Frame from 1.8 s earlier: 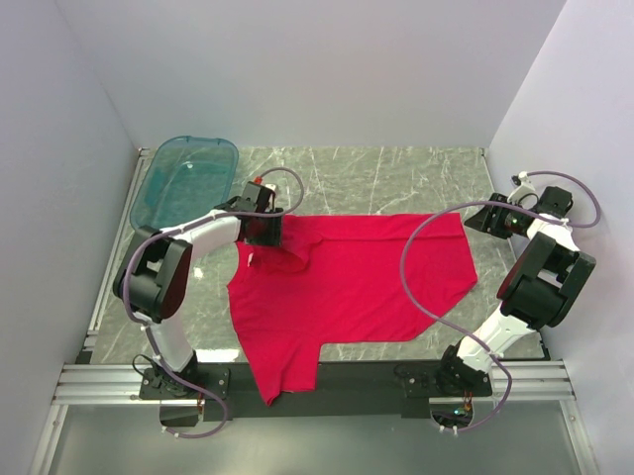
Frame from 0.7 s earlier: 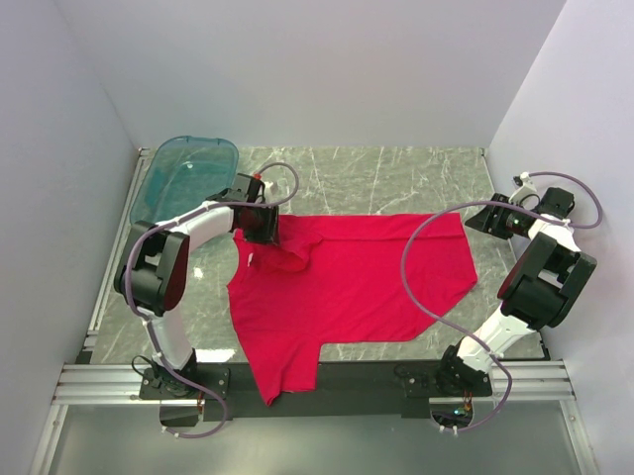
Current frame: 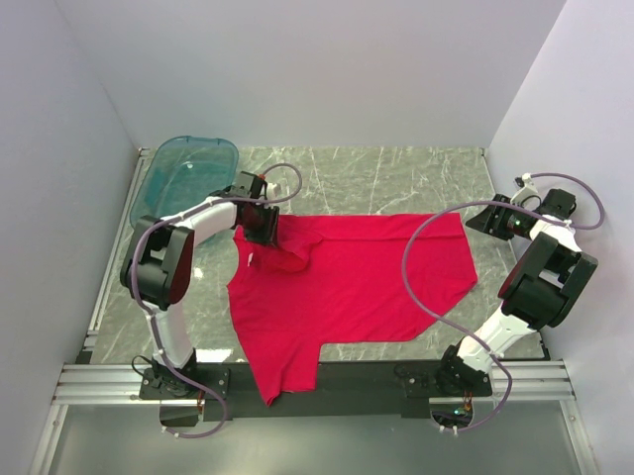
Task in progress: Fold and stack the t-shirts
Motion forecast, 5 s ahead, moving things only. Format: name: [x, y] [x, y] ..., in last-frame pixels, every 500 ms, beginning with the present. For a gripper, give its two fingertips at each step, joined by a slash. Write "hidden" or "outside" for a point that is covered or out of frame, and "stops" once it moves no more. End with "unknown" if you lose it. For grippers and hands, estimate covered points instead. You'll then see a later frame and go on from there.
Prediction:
robot's left gripper: [268, 245]/[277, 246] [271, 248]/[280, 249] [275, 250]/[276, 250] [283, 252]/[283, 252] [296, 273]/[296, 273] [286, 273]/[301, 276] [257, 242]/[274, 240] [241, 230]/[256, 224] [245, 226]/[259, 220] [245, 237]/[259, 232] [258, 265]/[271, 261]
robot's right gripper: [467, 223]/[477, 227] [467, 223]/[477, 227] [467, 223]/[478, 227] [467, 223]/[477, 227] [467, 223]/[477, 227] [467, 223]/[477, 228] [441, 226]/[451, 227] [329, 254]/[335, 248] [310, 262]/[319, 258] [312, 263]/[318, 261] [320, 262]/[323, 261]

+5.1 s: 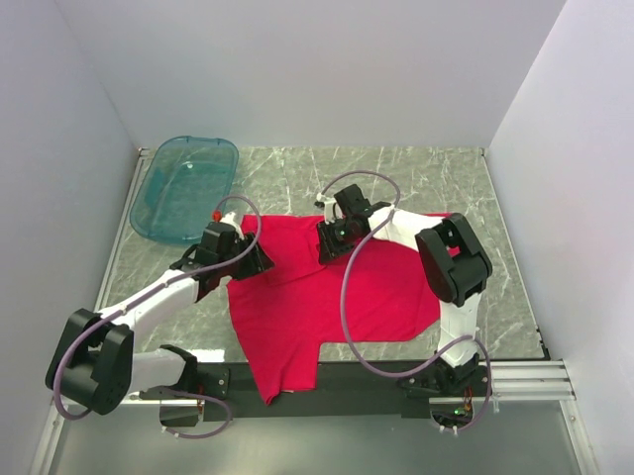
robot's left gripper: [260, 269]/[273, 264] [264, 278]/[277, 274] [267, 284]/[277, 281] [269, 282]/[277, 280] [270, 283]/[271, 283] [273, 283]/[273, 283] [273, 288]/[278, 286] [239, 264]/[262, 257] [208, 279]/[227, 267] [198, 278]/[217, 267] [201, 279]/[221, 270]
robot's right gripper: [320, 262]/[324, 260] [319, 259]/[324, 256] [323, 256]/[328, 253] [324, 255]/[329, 252] [323, 255]/[328, 252] [324, 255]/[329, 252] [324, 255]/[329, 252] [340, 267]/[343, 253] [320, 393]/[301, 376] [310, 398]/[295, 383] [310, 382]/[299, 370]

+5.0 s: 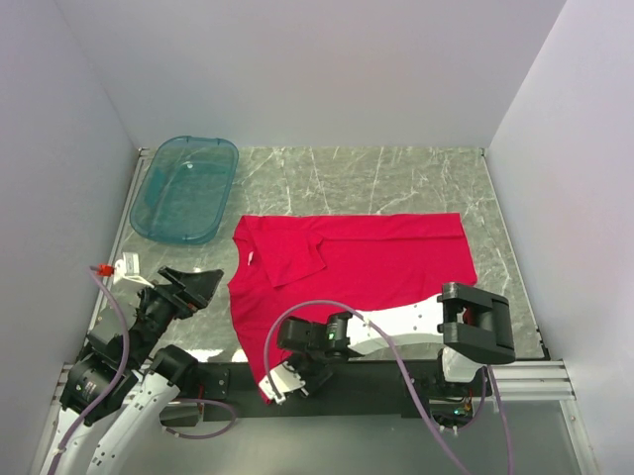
red t-shirt: [339, 289] [339, 288] [345, 280] stops
robot's left gripper: [201, 279]/[221, 270] [222, 282]/[242, 275] [256, 285]/[275, 283] [282, 310]/[302, 317] [299, 325]/[321, 339] [303, 331]/[317, 340] [310, 334]/[320, 341] [313, 336]/[321, 342] [312, 332]/[319, 336] [311, 332]/[315, 334] [306, 332]/[306, 332]
robot's right gripper: [310, 382]/[299, 370] [310, 367]/[310, 367] [310, 307]/[310, 307] [310, 297]/[310, 297] [313, 291]/[313, 291] stops

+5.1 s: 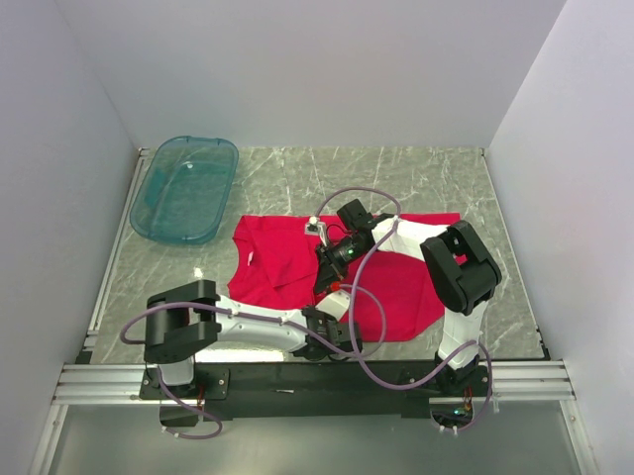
robot's left gripper: [304, 332]/[304, 332] [303, 318]/[303, 318] [294, 308]/[294, 308] [287, 295]/[287, 295] [286, 293]/[286, 293] [285, 293]/[285, 293] [285, 293]/[285, 293] [283, 294]/[283, 294] [280, 284]/[280, 284] [273, 270]/[273, 270] [264, 255]/[264, 255]
robot's right gripper: [314, 292]/[314, 292] [316, 295]/[318, 289] [336, 292]/[337, 275] [411, 283]/[419, 267] [424, 281]/[435, 271] [424, 279]/[431, 270] [424, 278]/[428, 273] [427, 270]/[427, 270] [443, 272]/[443, 272] [458, 277]/[458, 277] [466, 277]/[466, 277]

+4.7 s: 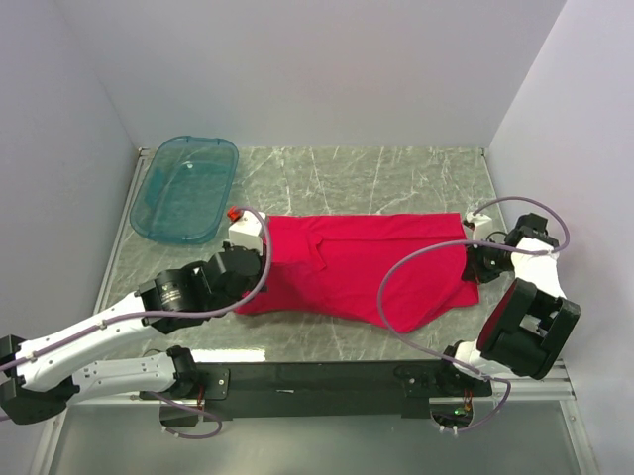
robot's left gripper: [268, 260]/[268, 260] [266, 244]/[266, 244] [272, 237]/[272, 237] [252, 254]/[269, 254] [259, 269]/[269, 267] [260, 271]/[270, 270] [262, 274]/[269, 273] [266, 266]/[266, 266] [263, 240]/[263, 240] [263, 237]/[263, 237] [261, 231]/[261, 231]

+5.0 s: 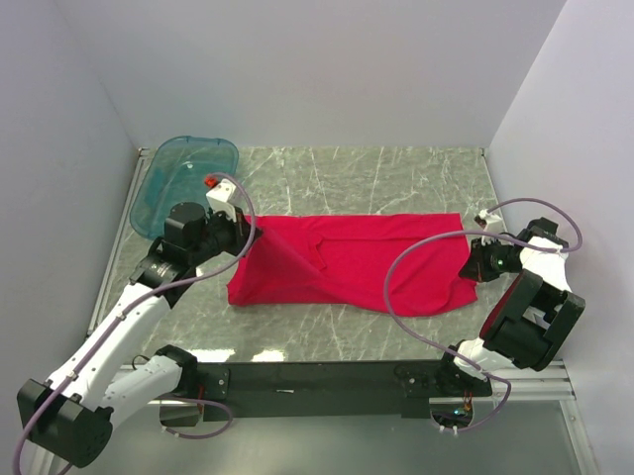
robot's left gripper: [261, 231]/[261, 231] [261, 240]/[261, 240] [276, 272]/[276, 272] [278, 285]/[278, 285] [277, 287]/[277, 287] [273, 285]/[273, 285] [272, 284]/[272, 284] [274, 289]/[274, 289] [270, 286]/[270, 286] [264, 278]/[264, 278] [261, 274]/[261, 274]
robot's right gripper: [459, 273]/[459, 273] [461, 272]/[461, 272] [432, 296]/[439, 278] [324, 259]/[310, 232] [291, 298]/[268, 279] [292, 295]/[288, 291] [310, 294]/[299, 279] [283, 304]/[264, 286] [284, 302]/[284, 302] [291, 284]/[291, 284] [294, 293]/[294, 293]

